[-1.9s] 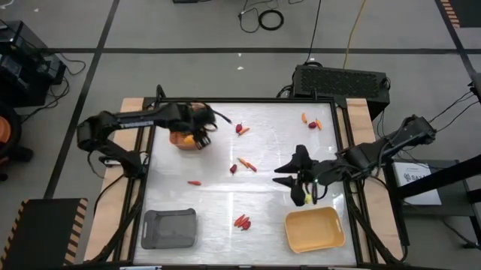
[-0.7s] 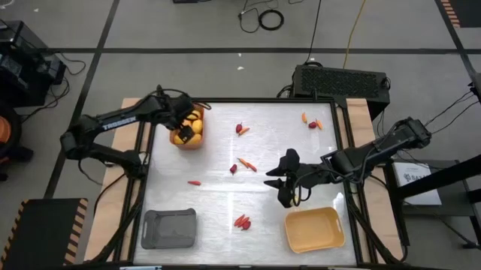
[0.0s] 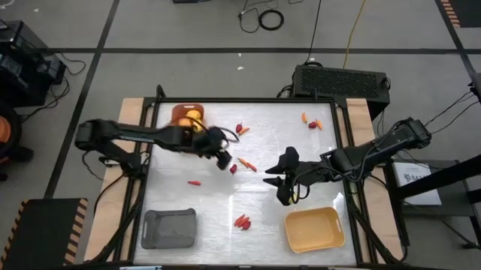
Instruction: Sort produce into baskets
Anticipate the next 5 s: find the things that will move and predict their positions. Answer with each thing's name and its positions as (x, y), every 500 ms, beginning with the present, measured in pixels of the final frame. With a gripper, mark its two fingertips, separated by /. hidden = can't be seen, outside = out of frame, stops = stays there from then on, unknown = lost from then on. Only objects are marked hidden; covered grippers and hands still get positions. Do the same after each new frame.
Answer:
dark red radish: (234, 169) hidden hidden hidden hidden (234, 169) hidden hidden hidden hidden (213, 205)
robot's left gripper: (223, 149)/(231, 157) (227, 160)/(236, 168) (229, 163)/(238, 171) (230, 165)/(236, 171) (233, 168)/(236, 172) (229, 163)/(232, 167) (230, 167)/(238, 176) (231, 168)/(239, 177) (232, 169)/(236, 174) (230, 176)/(232, 179) (188, 219)/(188, 223)

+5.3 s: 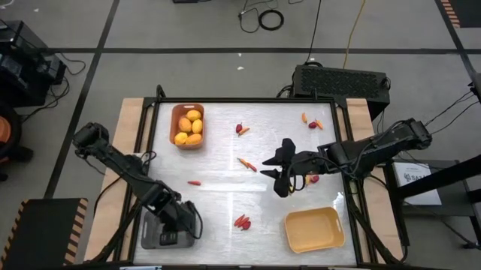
robot's left gripper: (177, 227)/(177, 231) (176, 221)/(176, 230) (186, 222)/(185, 231) (199, 206)/(198, 215) (228, 141)/(234, 145) (237, 122)/(244, 126) (237, 123)/(243, 127) (236, 122)/(243, 126) (235, 124)/(242, 128) (236, 125)/(240, 127) (236, 129)/(239, 131)
robot's right gripper: (261, 171)/(262, 164) (260, 171)/(262, 164) (260, 174)/(262, 168) (271, 181)/(274, 175) (273, 180)/(276, 175) (272, 181)/(275, 175) (273, 187)/(276, 181) (273, 187)/(276, 181) (275, 191)/(278, 185) (275, 192)/(278, 186) (276, 194)/(279, 188)

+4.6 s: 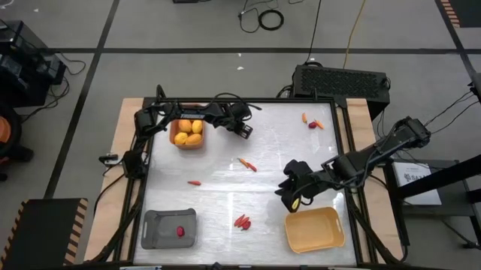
robot's left gripper: (236, 126)/(239, 127) (232, 135)/(234, 137) (196, 183)/(197, 187) (177, 221)/(177, 226) (173, 221)/(174, 229) (178, 212)/(179, 223) (218, 186)/(219, 198) (210, 162)/(212, 173) stops
robot's right gripper: (276, 193)/(279, 187) (276, 192)/(278, 186) (273, 184)/(276, 177) (266, 176)/(268, 168) (264, 176)/(266, 168) (276, 187)/(277, 180) (309, 178)/(313, 171) (320, 181)/(325, 168) (316, 182)/(320, 167) (313, 183)/(318, 170) (313, 182)/(318, 173)

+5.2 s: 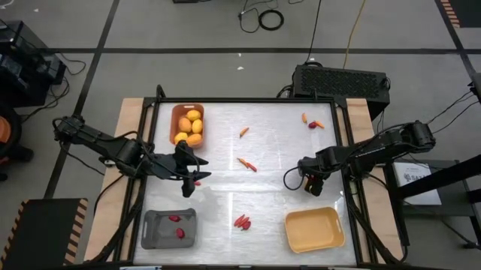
dark red radish: hidden hidden hidden (228, 192) (189, 214) (181, 216) (181, 218) (185, 218) stops
robot's left gripper: (209, 163)/(211, 173) (209, 163)/(211, 173) (200, 159)/(203, 169) (181, 155)/(183, 166) (175, 154)/(177, 164) (170, 154)/(171, 164) (175, 160)/(176, 170) (178, 160)/(179, 170) (187, 164)/(187, 174) (206, 171)/(207, 182) (208, 181)/(209, 191)
robot's right gripper: (314, 182)/(317, 175) (313, 180)/(315, 174) (266, 177)/(267, 172) (223, 195)/(223, 189) (185, 219)/(183, 213) (177, 221)/(175, 215) (180, 222)/(176, 214) (192, 215)/(191, 209) (235, 200)/(236, 190) (253, 225)/(252, 214) (251, 227)/(252, 216)

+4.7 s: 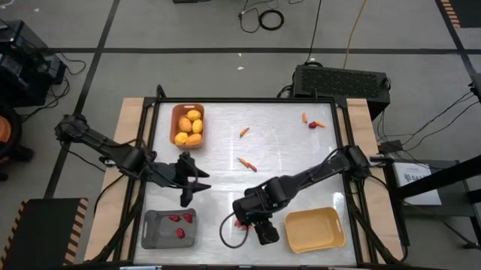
dark red radish: (246, 226) hidden hidden hidden hidden hidden hidden (191, 215) (191, 221) (192, 230) (193, 238)
robot's left gripper: (210, 176)/(211, 186) (205, 181)/(205, 192) (202, 182)/(201, 193) (202, 182)/(201, 193) (202, 182)/(201, 193) (202, 181)/(201, 192) (201, 179)/(200, 190) (202, 172)/(201, 183) stops
robot's right gripper: (257, 231)/(254, 220) (245, 229)/(250, 219) (241, 227)/(249, 220) (243, 228)/(250, 221) (243, 230)/(251, 223) (244, 230)/(250, 224) (234, 234)/(238, 227) (201, 222)/(202, 213) (183, 223)/(183, 213) (183, 225)/(184, 211) (206, 215)/(209, 201)

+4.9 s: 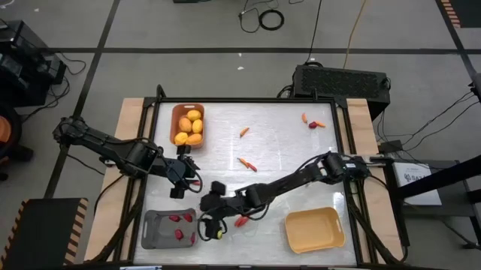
robot's left gripper: (200, 170)/(198, 180) (201, 170)/(200, 180) (202, 169)/(203, 179) (203, 164)/(206, 173) (206, 158)/(208, 168) (206, 160)/(208, 170) (209, 150)/(212, 160) (210, 149)/(213, 158) stops
robot's right gripper: (197, 218)/(200, 204) (245, 193)/(249, 180) (269, 161)/(272, 148) (297, 126)/(306, 117) (309, 126)/(321, 122) (300, 121)/(312, 117) (301, 121)/(312, 117) (304, 125)/(315, 125) (306, 123)/(317, 125) (307, 124)/(318, 127) (310, 126)/(316, 128)

